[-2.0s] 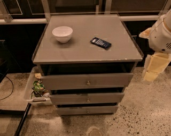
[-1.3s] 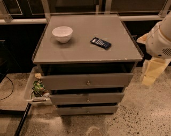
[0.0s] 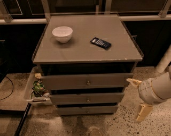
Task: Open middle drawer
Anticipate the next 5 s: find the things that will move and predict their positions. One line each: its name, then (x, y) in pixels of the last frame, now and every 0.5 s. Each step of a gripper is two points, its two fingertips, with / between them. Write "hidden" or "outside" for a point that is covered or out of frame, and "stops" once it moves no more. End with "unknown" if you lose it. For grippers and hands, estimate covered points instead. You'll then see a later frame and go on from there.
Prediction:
robot gripper: (127, 79)/(137, 122) (125, 84)/(134, 124) (123, 89)/(131, 125) (120, 92)/(127, 125) (116, 91)/(121, 122) (112, 91)/(116, 120) (110, 91)/(114, 119) (107, 91)/(111, 118) (103, 90)/(108, 116) (104, 89)/(107, 114) (104, 88)/(107, 112)

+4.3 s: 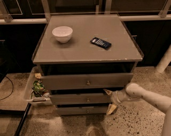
gray wooden drawer with knob: (87, 96) (87, 96) (87, 96) (87, 96) (87, 96) (87, 96) (87, 97) (87, 98) (87, 99) (87, 101) (87, 104)
robot gripper: (103, 89)/(107, 115) (104, 88)/(107, 113) (104, 88)/(106, 112) (103, 89)/(105, 109) (102, 91)/(103, 105) (101, 92)/(102, 101) (101, 93)/(102, 102) (101, 94)/(102, 102) (101, 96)/(102, 104) (104, 99)/(105, 108) (107, 105)/(108, 112)

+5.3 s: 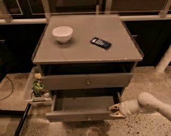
robot gripper: (108, 109)/(110, 114) (108, 109)/(110, 114) (108, 106)/(112, 117) (108, 103)/(114, 122) (108, 99)/(117, 127) (107, 101)/(115, 127) (107, 104)/(112, 126) (109, 109)/(111, 121) (111, 112)/(112, 121) stops

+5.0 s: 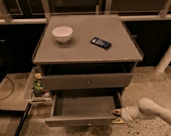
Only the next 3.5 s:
robot gripper: (111, 112)/(112, 121) (112, 113)/(114, 125) (112, 113)/(114, 122) (113, 116)/(115, 125) (114, 117)/(115, 127) (114, 116)/(118, 129) (115, 112)/(126, 135) (119, 105)/(130, 135)

